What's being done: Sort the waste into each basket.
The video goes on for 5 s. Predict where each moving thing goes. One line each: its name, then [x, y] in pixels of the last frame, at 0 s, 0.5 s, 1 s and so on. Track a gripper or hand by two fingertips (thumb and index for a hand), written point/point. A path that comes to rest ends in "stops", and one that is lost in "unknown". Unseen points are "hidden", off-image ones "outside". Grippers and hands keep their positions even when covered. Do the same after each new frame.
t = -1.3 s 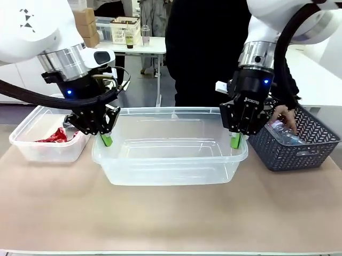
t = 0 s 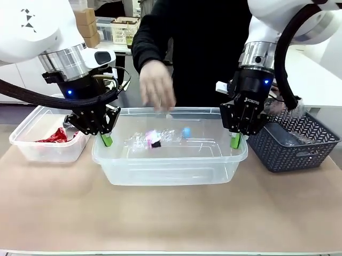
clear plastic bin: [170, 146] [170, 146] [170, 146] [170, 146] [170, 146] [170, 146] [170, 146] [166, 140] [159, 127] [156, 119] [158, 115]
small water bottle with blue cap: [158, 138] [155, 139] [150, 140] [149, 139] [149, 137] [148, 137] [148, 137] [147, 133] [143, 121] [143, 113] [145, 110]
large clear plastic bottle: [282, 107] [194, 53] [180, 102] [172, 144] [163, 153] [161, 154] [160, 154] [157, 147] [152, 133] [151, 124] [151, 120]
clear plastic cup: [299, 142] [299, 142] [300, 142] [261, 96] [213, 91] [194, 121] [198, 133] [197, 133] [190, 122] [186, 114] [186, 112]
hand on the left: [145, 104]/[158, 111] [169, 39]/[164, 70] [166, 88]/[173, 111] [189, 81]/[195, 102] [198, 83]/[193, 101] [179, 107]/[173, 118] [154, 94]/[158, 108] [138, 86]/[148, 107] [129, 79]/[141, 107] [127, 80]/[137, 104] [127, 85]/[134, 103]
hand on the right: [269, 101]/[278, 110] outside [286, 139]/[312, 140] [253, 94]/[269, 99] [227, 72]/[237, 78] [221, 81]/[228, 89] [216, 87]/[214, 97] [214, 88]/[206, 106] [212, 85]/[202, 111] [208, 87]/[200, 109] [206, 93]/[198, 110]
robot's left gripper: [108, 144]/[107, 144] [108, 144]/[107, 144] [108, 144]/[107, 144] [108, 144]/[107, 144] [108, 144]/[107, 144] [108, 144]/[107, 144] [108, 144]/[107, 144] [108, 144]/[107, 144] [107, 124]/[106, 124] [113, 109]/[112, 109] [115, 109]/[113, 109]
robot's right gripper: [237, 149]/[234, 148] [237, 149]/[234, 148] [237, 149]/[234, 148] [237, 149]/[234, 148] [237, 149]/[235, 148] [237, 149]/[235, 148] [237, 149]/[235, 148] [237, 149]/[234, 148] [216, 131]/[214, 130] [206, 123]/[205, 122] [209, 122]/[208, 121]

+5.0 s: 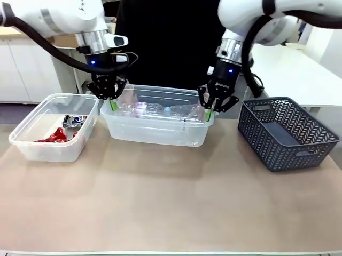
clear plastic bin: [158, 115] [157, 116] [157, 115] [161, 115] [168, 118] [168, 118] [168, 119] [169, 116] [162, 111] [138, 118] [119, 129]
small water bottle with blue cap: [145, 110] [145, 110] [145, 109] [148, 110] [152, 112] [152, 113] [152, 114] [156, 110] [159, 106] [151, 113] [141, 124]
large clear plastic bottle: [151, 120] [151, 120] [151, 120] [155, 119] [160, 122] [160, 123] [160, 123] [159, 120] [150, 112] [128, 115] [116, 124]
clear plastic cup: [186, 112] [186, 113] [186, 113] [188, 112] [191, 115] [191, 117] [191, 119] [192, 118] [177, 116] [145, 123] [127, 133]
hand on the left: [127, 85]/[134, 103] [127, 85]/[134, 103] [127, 85]/[134, 103] [127, 85]/[135, 103] [127, 89]/[136, 105] [127, 89]/[136, 106] [127, 90]/[136, 106] [134, 87]/[136, 103] [137, 83]/[137, 97] [132, 88]/[135, 94] [127, 97]/[131, 99]
hand on the right: [206, 93]/[198, 110] [206, 93]/[199, 111] [205, 93]/[198, 111] [202, 92]/[200, 111] [205, 95]/[203, 113] [205, 96]/[202, 113] [205, 97]/[201, 114] [207, 97]/[204, 114] [197, 99]/[197, 119] [176, 101]/[177, 119] [195, 109]/[196, 117]
robot's left gripper: [115, 109]/[113, 109] [114, 109]/[113, 109] [117, 108]/[109, 108] [115, 98]/[102, 98] [110, 81]/[88, 86] [116, 83]/[95, 91] [116, 81]/[94, 89] [103, 69]/[84, 81] [33, 34]/[40, 72] [30, 38]/[37, 76] [30, 37]/[36, 75]
robot's right gripper: [209, 122]/[208, 121] [209, 122]/[207, 122] [213, 122]/[204, 119] [217, 95]/[204, 87] [233, 89]/[211, 74] [234, 98]/[212, 83] [235, 96]/[213, 81] [275, 91]/[256, 70] outside outside outside

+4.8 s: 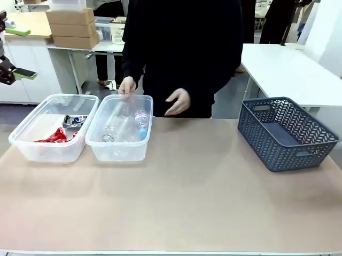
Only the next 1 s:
hand on the right: [166, 101]/[165, 115] [222, 116]/[226, 120] [220, 117]/[224, 121]

